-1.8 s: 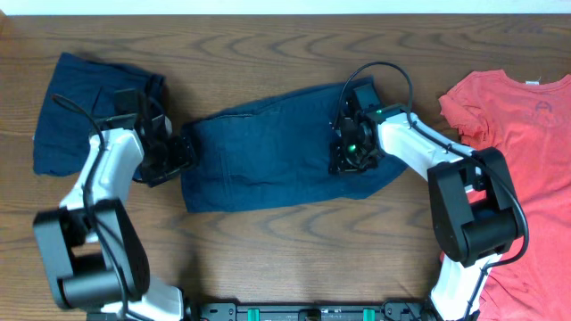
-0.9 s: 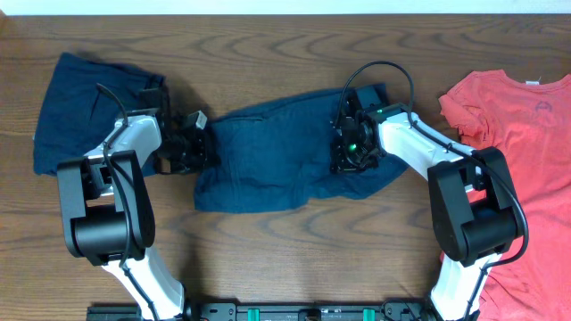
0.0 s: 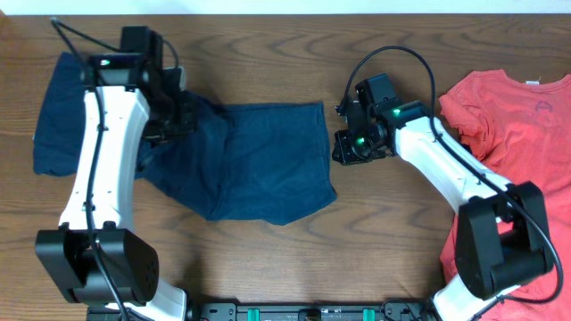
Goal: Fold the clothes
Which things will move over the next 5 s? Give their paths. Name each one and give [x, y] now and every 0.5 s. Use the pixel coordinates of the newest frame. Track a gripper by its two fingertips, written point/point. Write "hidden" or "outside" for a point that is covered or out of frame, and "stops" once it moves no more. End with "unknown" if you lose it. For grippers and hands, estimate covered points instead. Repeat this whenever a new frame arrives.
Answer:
navy blue shorts: [239, 160] [254, 151] [272, 145] [285, 146] [287, 144] [290, 143] [301, 142] [308, 142] [306, 142] [315, 152] [320, 154]
robot's left gripper: [188, 128]/[189, 128] [210, 123]/[211, 123] [257, 103]/[258, 103] [298, 137]/[323, 140] [236, 116]/[268, 118] [270, 150]/[294, 156] [307, 192]/[309, 192] [279, 175]/[300, 180] [245, 141]/[274, 146] [256, 167]/[257, 167] [263, 152]/[264, 152]
robot's right gripper: [333, 157]/[338, 156] [328, 172]/[329, 172] [329, 174]/[329, 174] [324, 175]/[332, 175] [343, 173]/[359, 174] [322, 123]/[347, 121] [349, 133]/[349, 133] [350, 127]/[364, 127] [318, 178]/[332, 177] [346, 194]/[346, 193] [368, 146]/[370, 146]

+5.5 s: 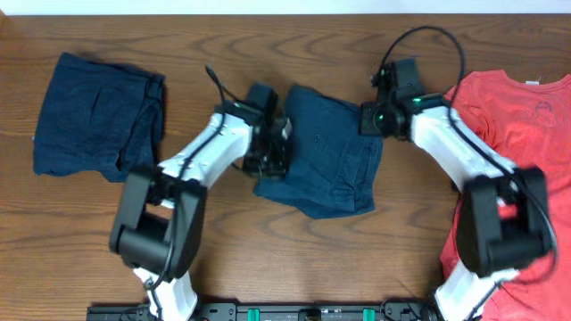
navy blue shorts: [323, 154] [315, 155] [300, 151] [301, 151] [305, 152] [313, 152] [270, 136] [162, 85] [89, 114] [87, 118] [93, 118]
robot's left gripper: [288, 174]/[288, 174] [271, 151]/[272, 151] [235, 115]/[251, 112] [225, 157]/[259, 148] [246, 164]/[274, 146] [278, 159]/[292, 149] [270, 176]/[271, 175] [132, 81]/[134, 80] [71, 140]/[84, 110] [46, 182]/[59, 145] [32, 97]/[33, 96]
robot's right gripper: [367, 124]/[367, 124] [378, 166]/[378, 166] [349, 133]/[355, 132] [340, 150]/[340, 150] [340, 151]/[340, 151] [340, 151]/[340, 151] [344, 155]/[344, 155] [350, 135]/[351, 135] stops

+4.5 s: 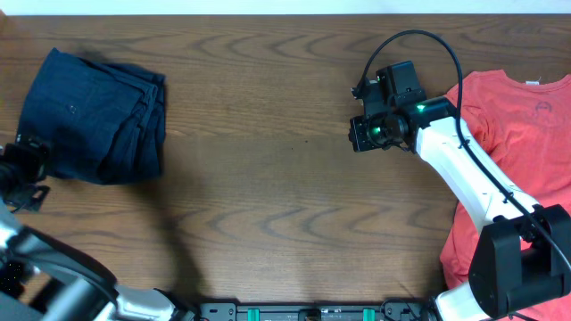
navy blue shorts: [87, 118] [93, 118] [103, 121] [96, 121] [92, 121] stops
robot's left gripper: [46, 182]/[59, 145] [32, 97]/[33, 96] [97, 120]/[109, 110] [90, 110]/[120, 101] [69, 169]/[137, 162] [67, 173]/[136, 166] stops
robot's right gripper: [350, 137]/[352, 137] [350, 136]/[352, 136] [350, 136]/[351, 135] [369, 111]/[372, 110] [383, 142]/[435, 125] [387, 167]/[437, 151] [396, 151]/[452, 125] [405, 186]/[458, 164] [395, 188]/[444, 171] stops

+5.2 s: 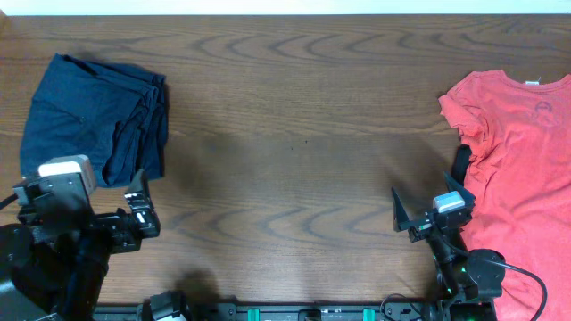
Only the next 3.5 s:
robot's left gripper: [74, 171]/[142, 166] [102, 143]/[170, 151] [133, 165]/[191, 171] [152, 169]/[202, 175] [159, 176]/[207, 181] stops

